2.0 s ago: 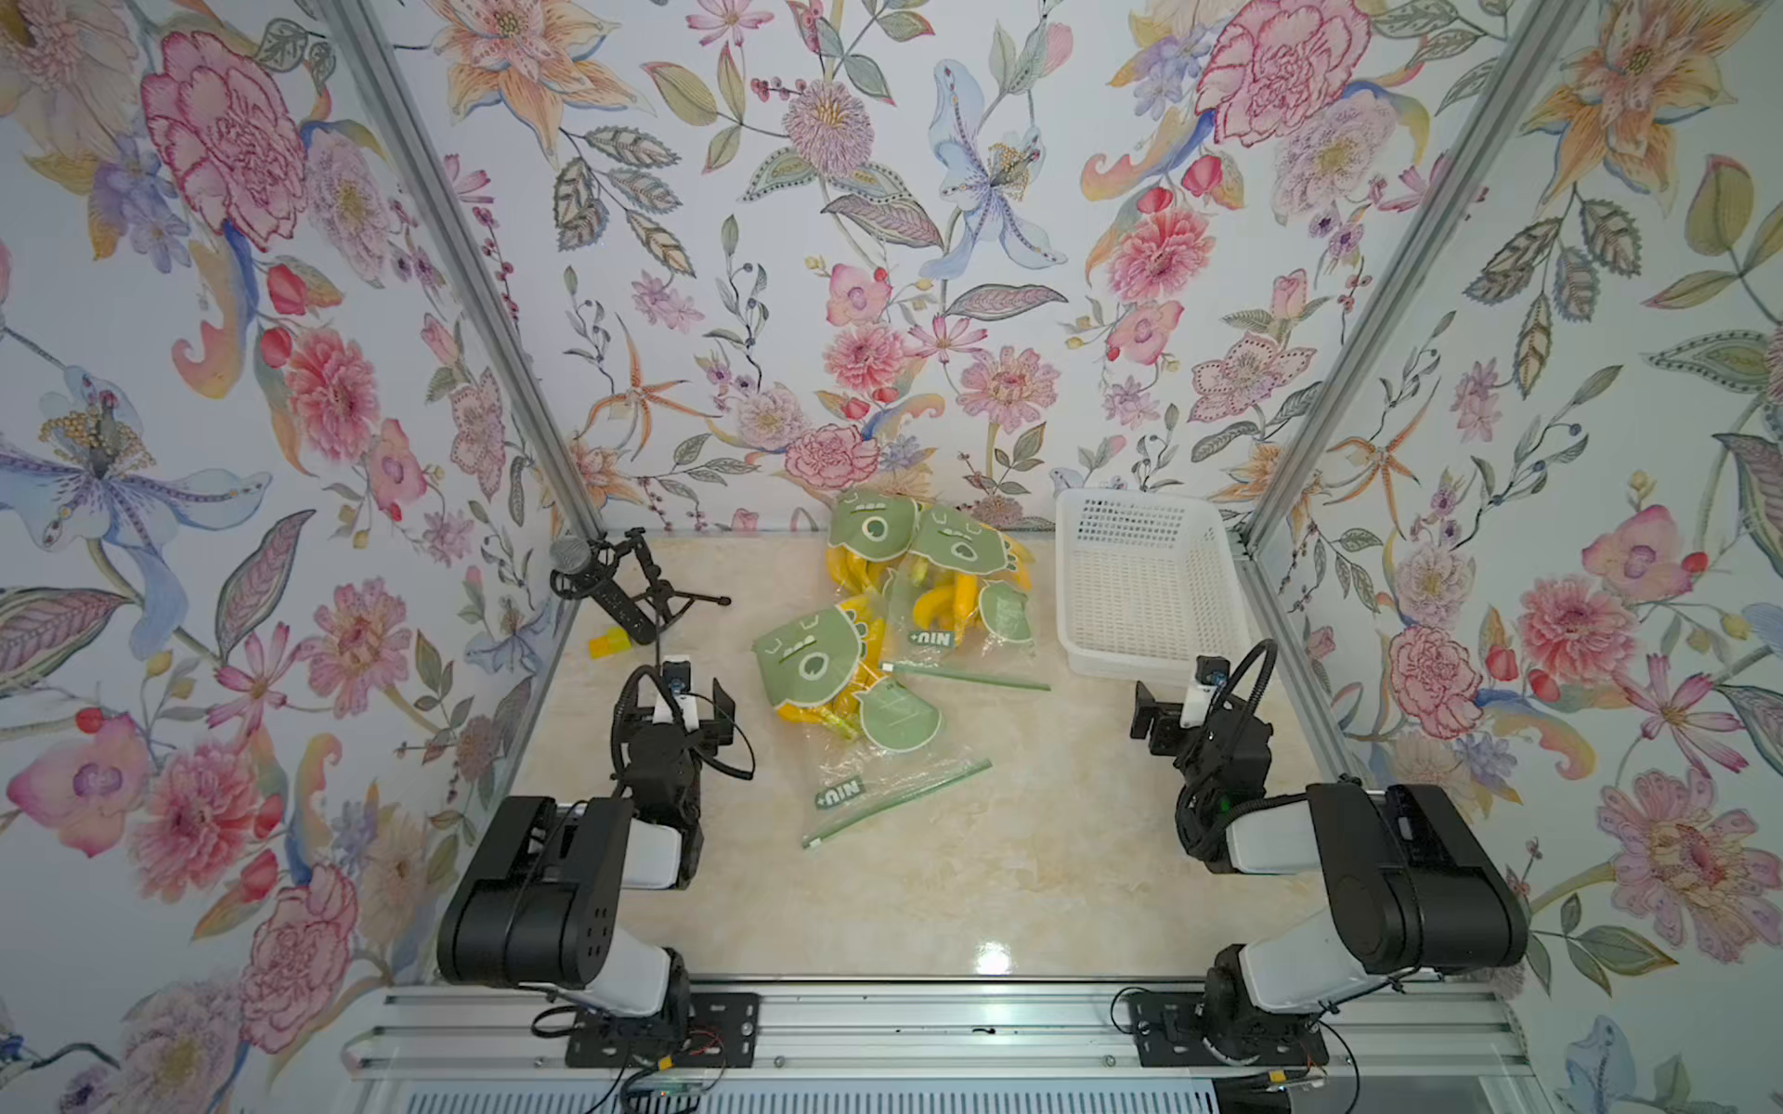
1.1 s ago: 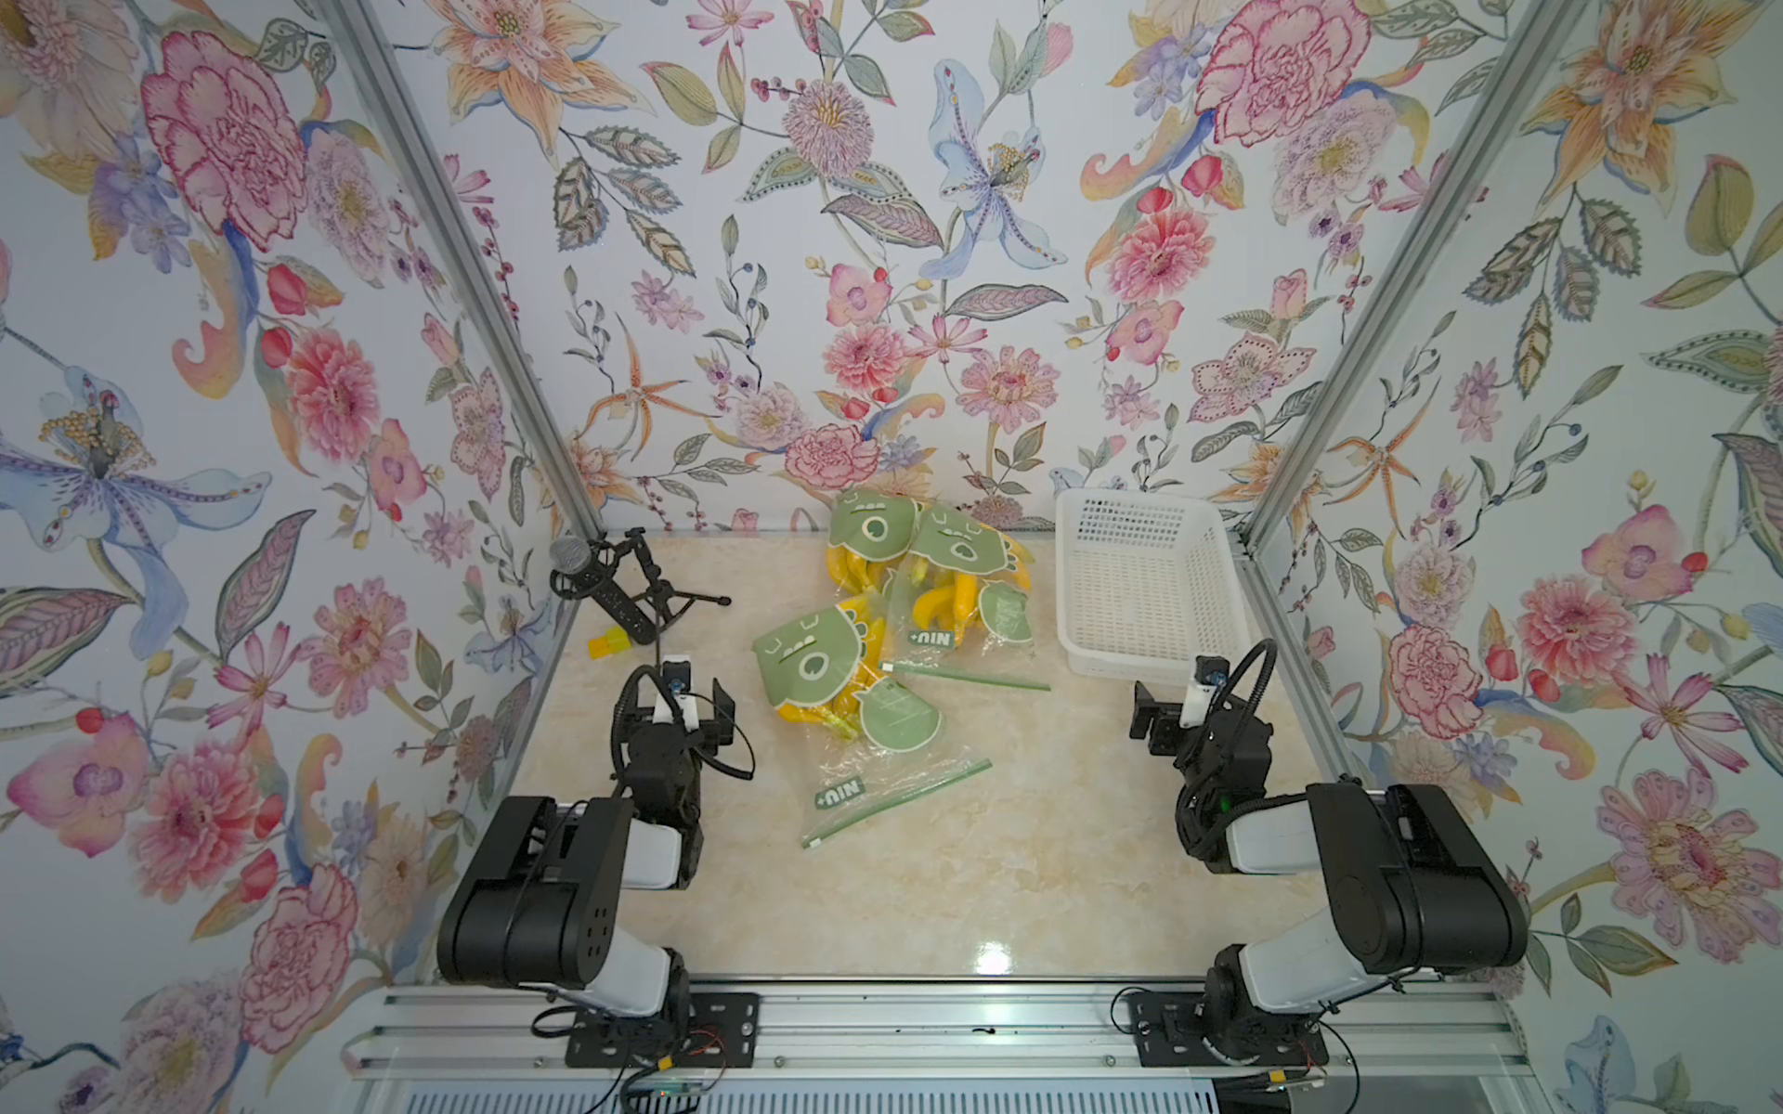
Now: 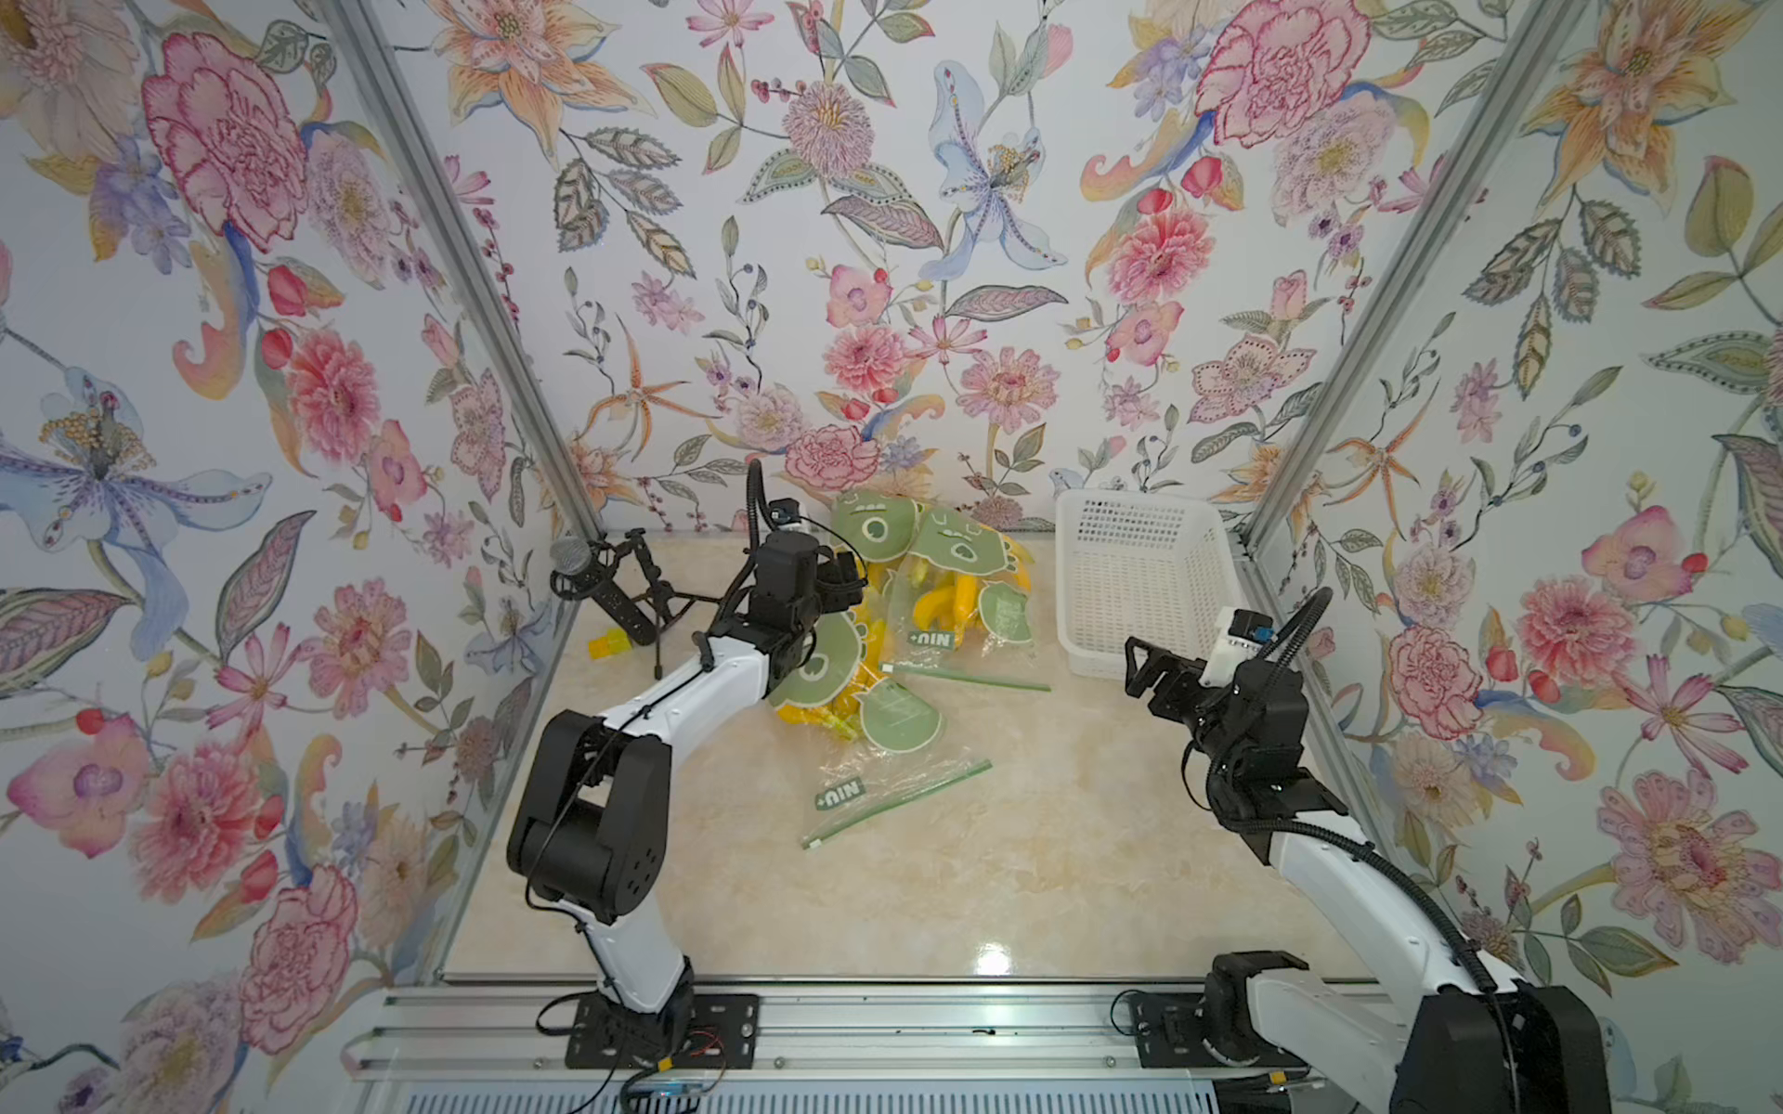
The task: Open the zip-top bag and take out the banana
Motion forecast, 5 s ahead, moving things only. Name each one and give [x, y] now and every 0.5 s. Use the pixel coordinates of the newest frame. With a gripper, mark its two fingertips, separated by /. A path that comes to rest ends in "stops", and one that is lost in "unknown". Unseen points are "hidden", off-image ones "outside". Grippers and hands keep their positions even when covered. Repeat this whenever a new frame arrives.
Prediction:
green printed zip-top bag: [967, 599] [967, 599] [967, 599] [967, 599] [966, 599] [964, 599] [961, 602] [961, 602] [962, 610] [955, 629] [953, 636]
green printed zip-top bag: [858, 721] [858, 721] [833, 707] [805, 707] [793, 707] stops
yellow banana: [964, 596] [964, 596] [964, 596] [962, 596] [960, 597] [958, 599] [953, 604] [953, 604] [954, 611] [958, 625] [958, 638]
yellow banana: [933, 599] [933, 599] [933, 599] [933, 599] [932, 601] [931, 607] [933, 613] [933, 613] [935, 618] [933, 630] [933, 640]
robot's left gripper: [791, 567]/[846, 557] [899, 587]/[935, 583] [858, 628]/[881, 623] [798, 620]/[824, 615] [881, 603]/[924, 600] [894, 639]/[901, 638] [883, 666]/[908, 662] [899, 664]/[927, 660] [919, 659]/[920, 658] [923, 668]/[924, 668] [928, 672]/[929, 671]
robot's right gripper: [1132, 642]/[1193, 661] [1074, 660]/[1136, 670] [1056, 667]/[1120, 672] [1056, 672]/[1122, 676] [1049, 671]/[1114, 675] [1001, 687]/[1062, 685] [981, 702]/[1041, 691] [986, 709]/[1047, 695] [977, 733]/[1036, 698] [955, 719]/[1008, 672] [963, 706]/[988, 680]

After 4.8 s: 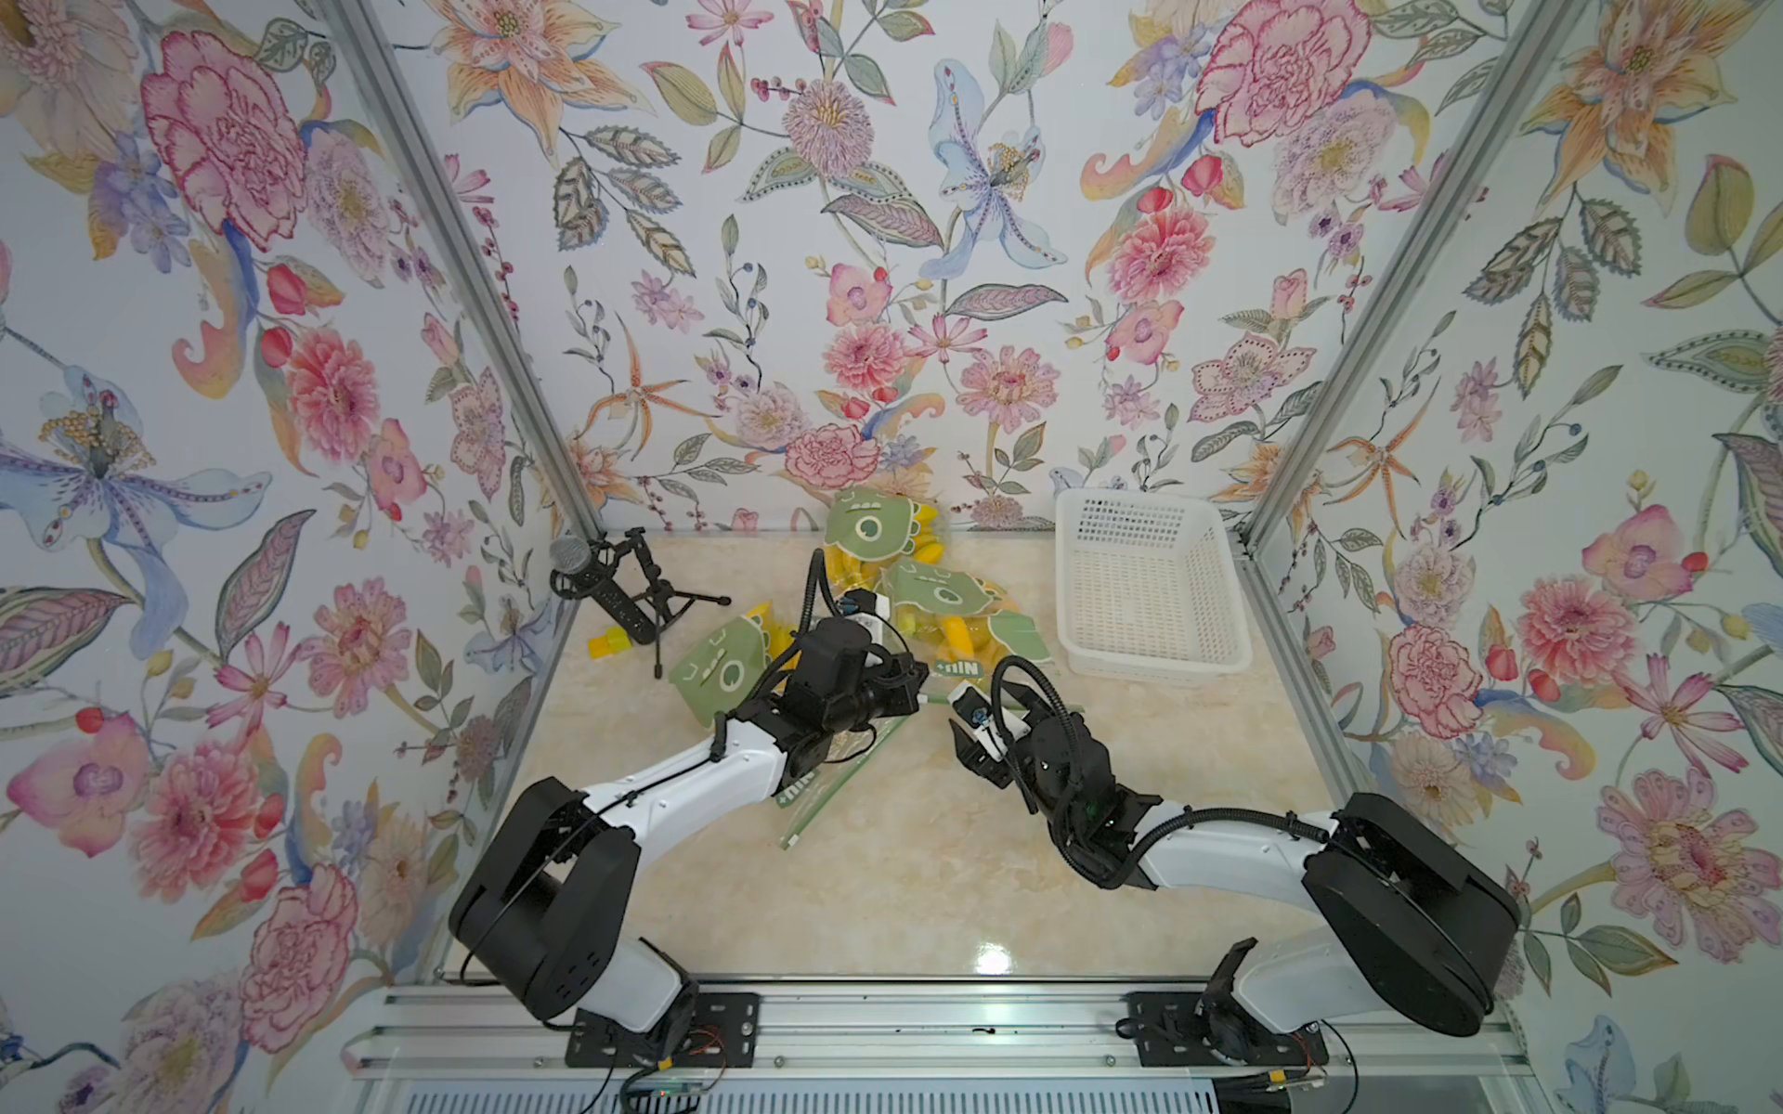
yellow banana: [958, 635] [958, 642] [963, 652] [971, 659] [972, 662] [969, 664] [965, 667] [962, 668] [961, 668] [956, 670] [943, 672]
yellow banana: [933, 638] [933, 642] [933, 652] [940, 659] [942, 662] [940, 664] [937, 667] [934, 668] [933, 668] [930, 672] [920, 677]
robot's left gripper: [927, 670]/[927, 670] [916, 679]/[931, 678] [885, 663]/[921, 682] [953, 674]/[969, 701] [971, 693]/[974, 700] [964, 707]/[964, 708] [962, 718]/[962, 719] [956, 719]/[957, 720] [955, 719]/[955, 720] [949, 719]/[949, 719] [918, 699]/[919, 699]
robot's right gripper: [954, 719]/[994, 679] [976, 697]/[978, 695] [1003, 696]/[1004, 695] [1014, 705]/[1016, 704] [1007, 706]/[1009, 705] [986, 714]/[997, 701] [954, 719]/[962, 704] stops

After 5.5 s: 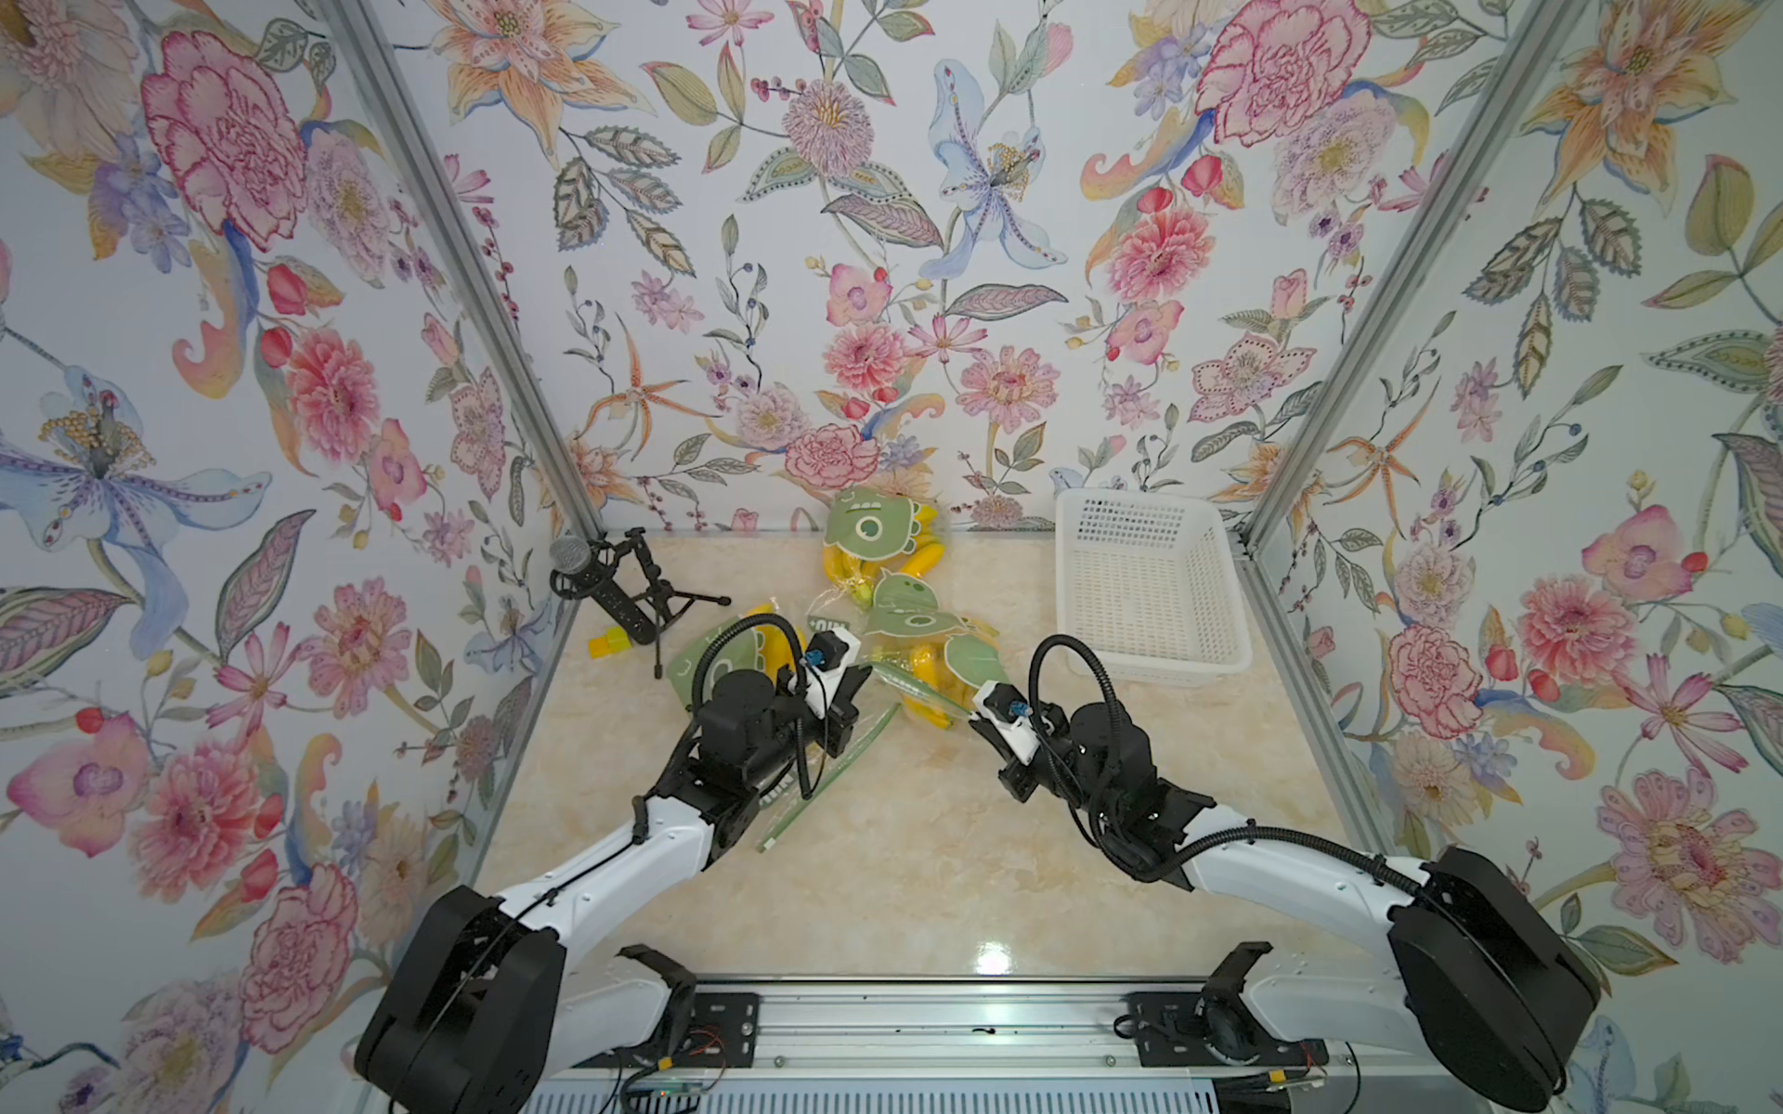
robot's left gripper: [867, 667]/[868, 668] [831, 665]/[832, 665] [840, 676]/[841, 677] [843, 593]/[881, 617] [899, 661]/[925, 687] [910, 669]/[936, 698] [908, 680]/[931, 708] [912, 684]/[935, 713] [911, 706]/[924, 722] [930, 702]/[930, 703] [947, 680]/[948, 680]
robot's right gripper: [975, 720]/[978, 717] [990, 714]/[993, 710] [1012, 701]/[1015, 699] [1021, 701]/[1025, 698] [1027, 701]/[1030, 698] [1027, 701]/[1031, 698] [1027, 701]/[1031, 698] [1027, 701]/[1031, 699] [1028, 701]/[1031, 699] [1029, 703]/[1054, 689] [1009, 699]/[1033, 689]

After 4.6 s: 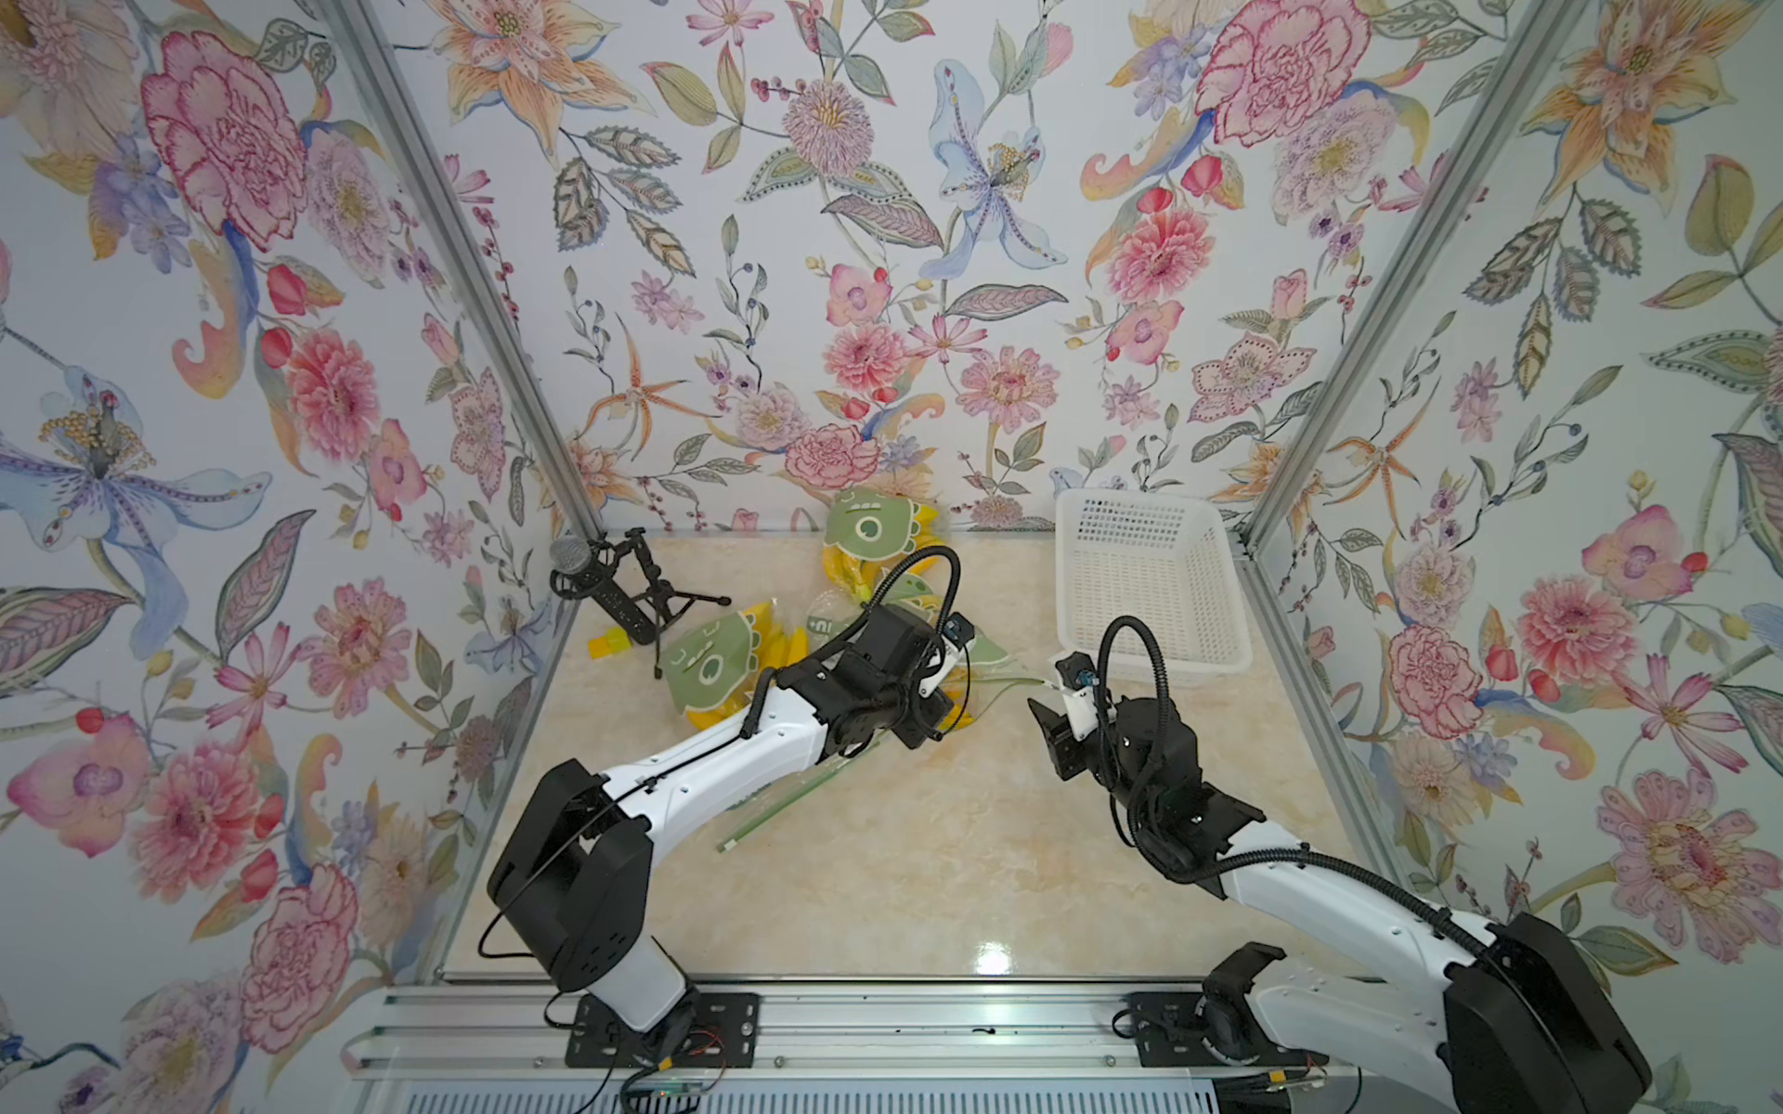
robot's left gripper: [935, 696]/[935, 696] [952, 678]/[952, 679] [968, 682]/[969, 683] [958, 679]/[959, 680] [917, 649]/[954, 669] [847, 677]/[895, 680] [858, 697]/[900, 696] [874, 701]/[897, 701] [882, 698]/[883, 698] stops
robot's right gripper: [1032, 701]/[1060, 685] [998, 705]/[1020, 695] [969, 705]/[994, 697] [987, 728]/[1019, 721] [978, 720]/[1010, 703] [966, 732]/[999, 706] [937, 731]/[971, 696] [920, 718]/[946, 690] stops

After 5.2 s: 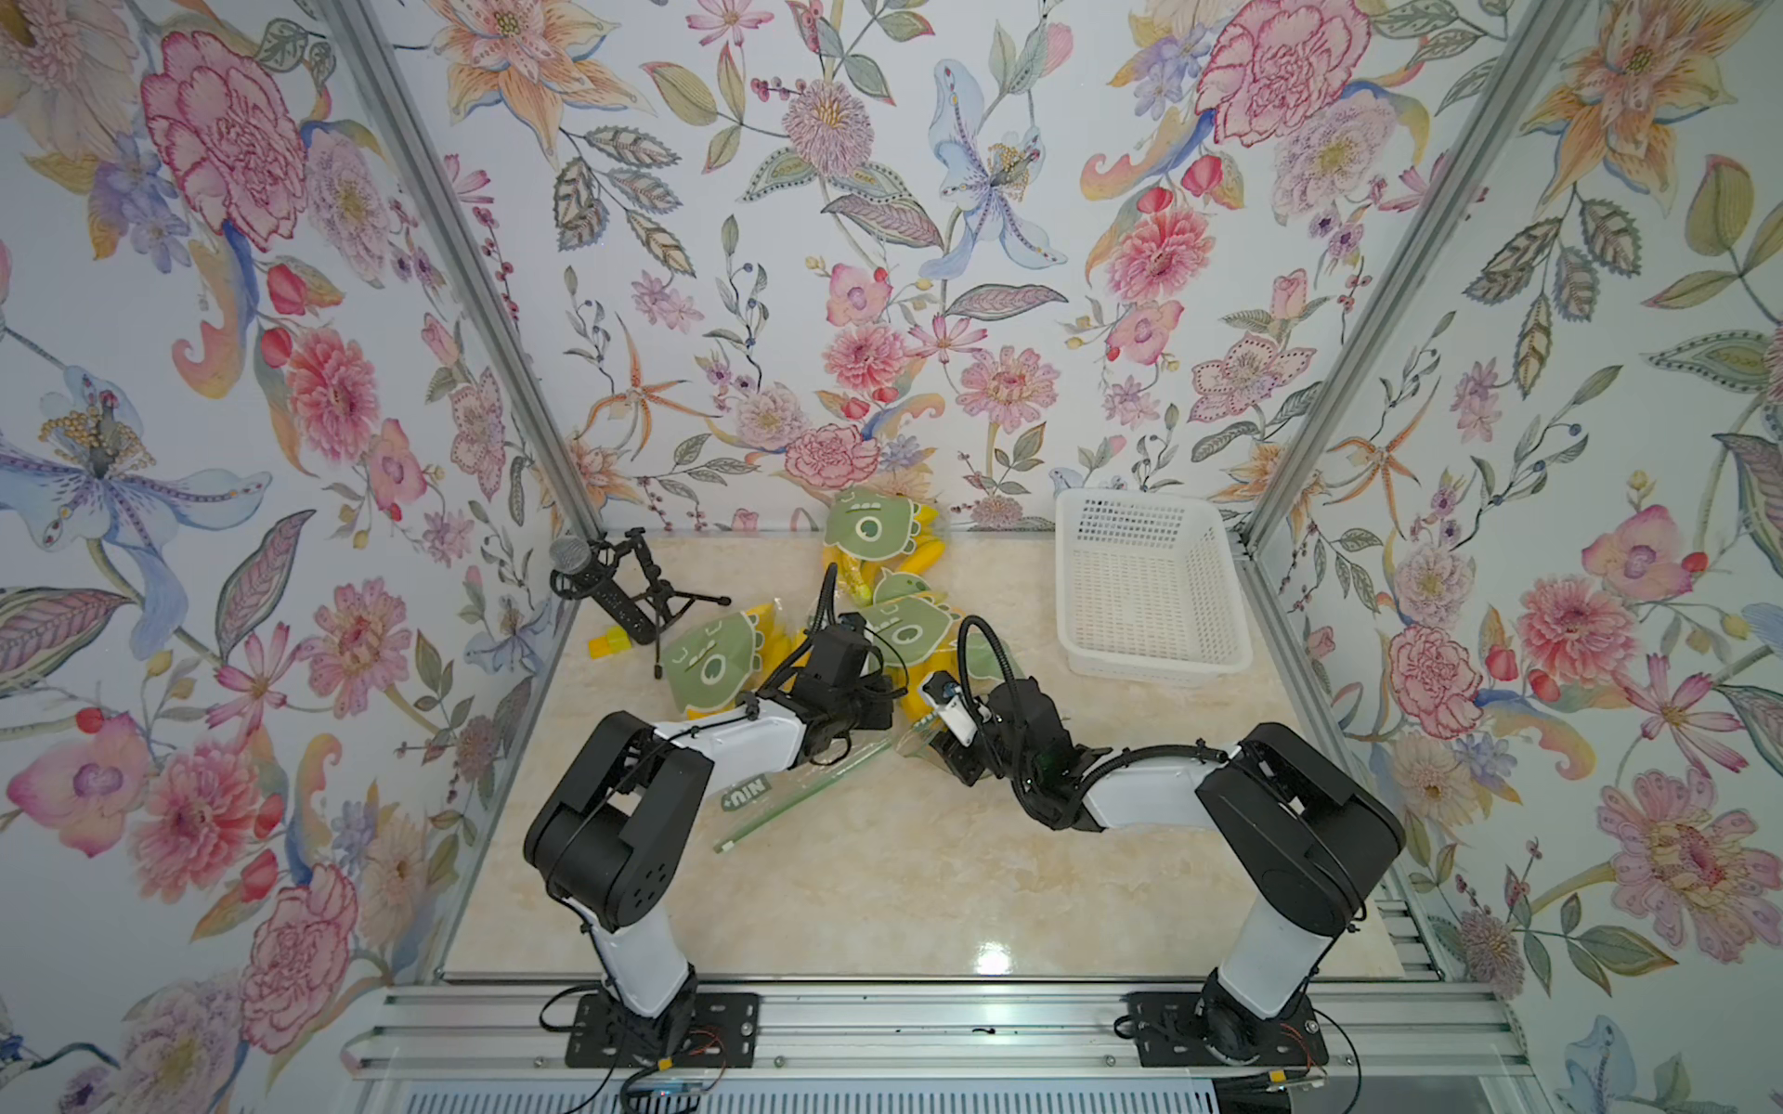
yellow banana: [925, 685] [925, 685] [923, 685] [922, 687] [933, 701] [932, 754] [952, 730] [1035, 611] [1115, 548] [1112, 571] [1115, 573]
yellow banana: [911, 691] [911, 691] [909, 693] [904, 700] [909, 709] [902, 712] [893, 712] [899, 718] [910, 723] stops
robot's left gripper: [882, 694]/[882, 694] [881, 695]/[882, 695] [881, 695]/[882, 695] [863, 693]/[864, 693] [857, 667]/[857, 667] [852, 641]/[853, 641] [825, 637]/[826, 637] [825, 671]/[826, 670] [840, 670]/[841, 670] stops
robot's right gripper: [920, 731]/[939, 708] [939, 726]/[960, 707] [935, 712]/[953, 697] [939, 710]/[951, 700] [944, 748]/[957, 739] [944, 801]/[956, 789] [959, 815]/[968, 799] [1049, 622]/[1065, 616] [1110, 554]/[1125, 556] [1093, 556]/[1113, 564] [1086, 560]/[1115, 567]

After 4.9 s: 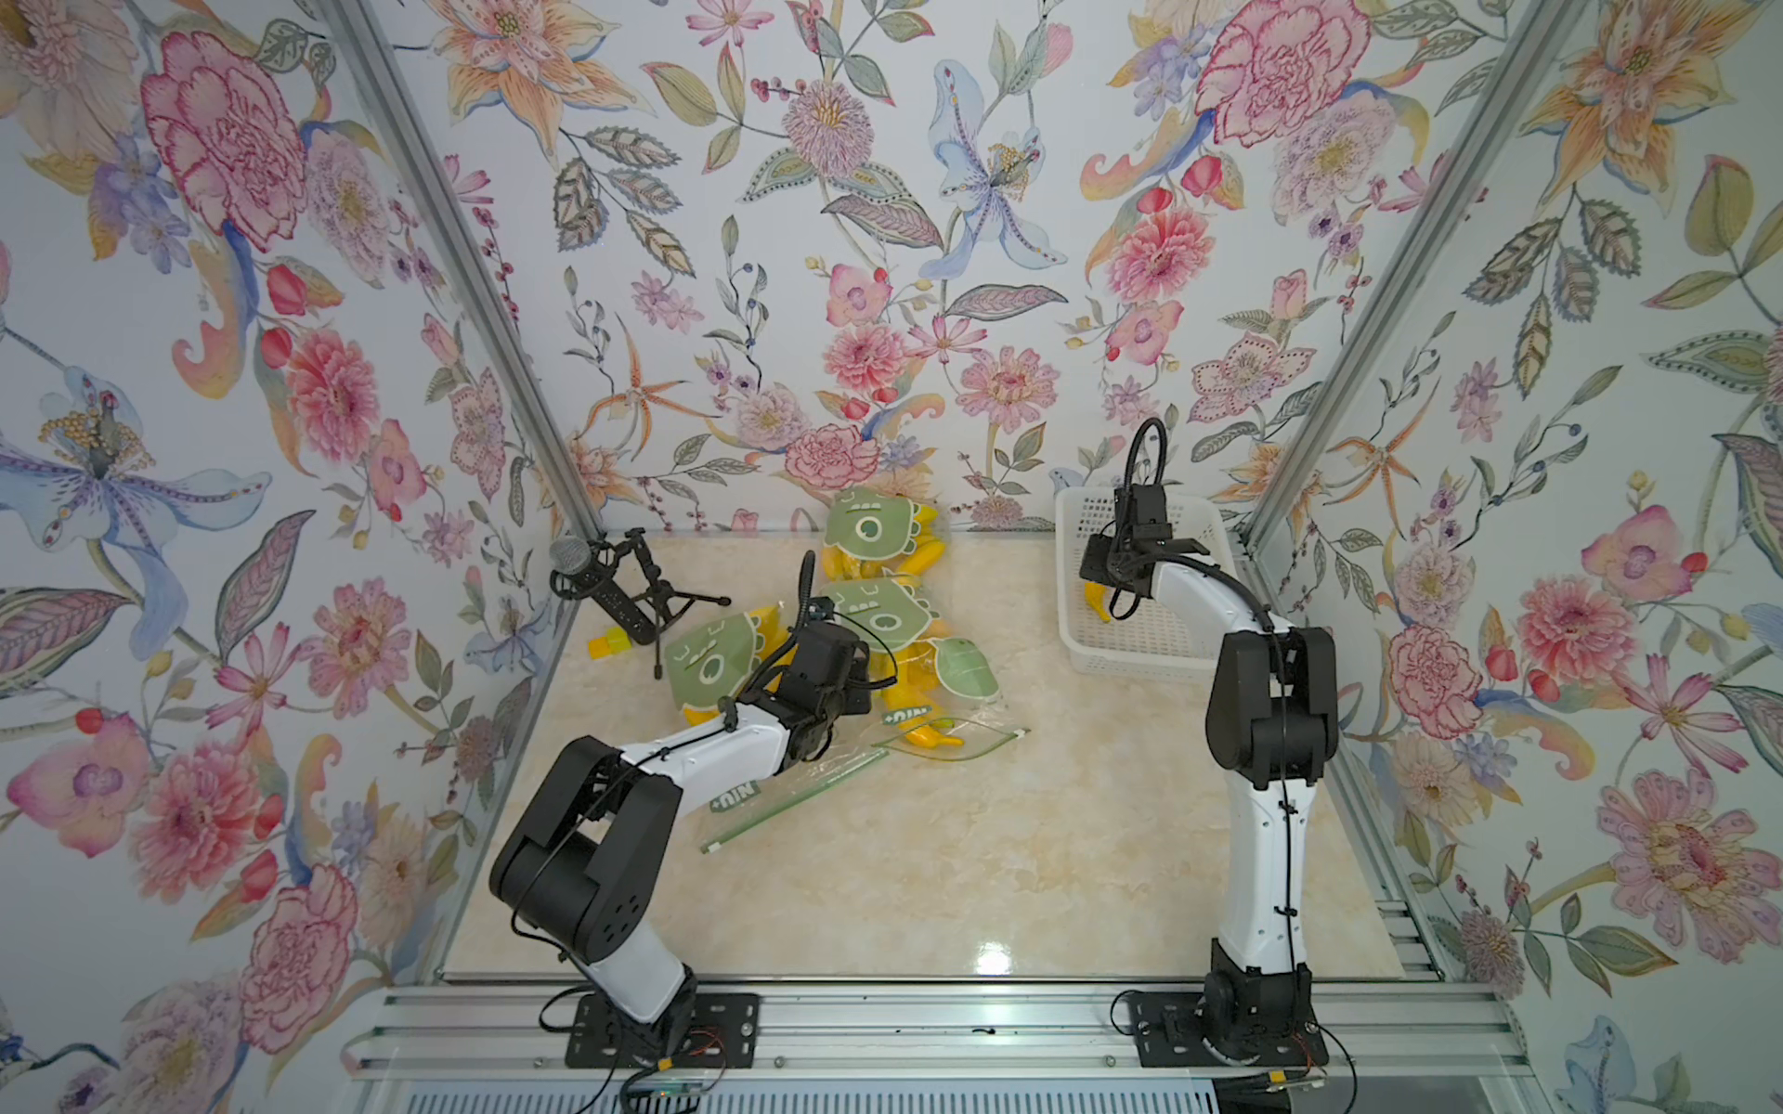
yellow banana: [919, 727] [919, 727] [919, 727] [921, 718] [920, 702] [919, 694] [928, 695] [942, 704] [950, 728] [940, 751] [933, 769]
robot's right gripper: [1087, 557]/[1115, 565] [1020, 669]/[1049, 663] [952, 765]/[971, 753] [928, 722]/[953, 712] [912, 727]/[944, 711] [911, 731]/[934, 719] [924, 732]/[944, 722] [930, 746]/[949, 741] [952, 788]/[971, 778] [944, 834]/[959, 817] [950, 817]/[964, 797]

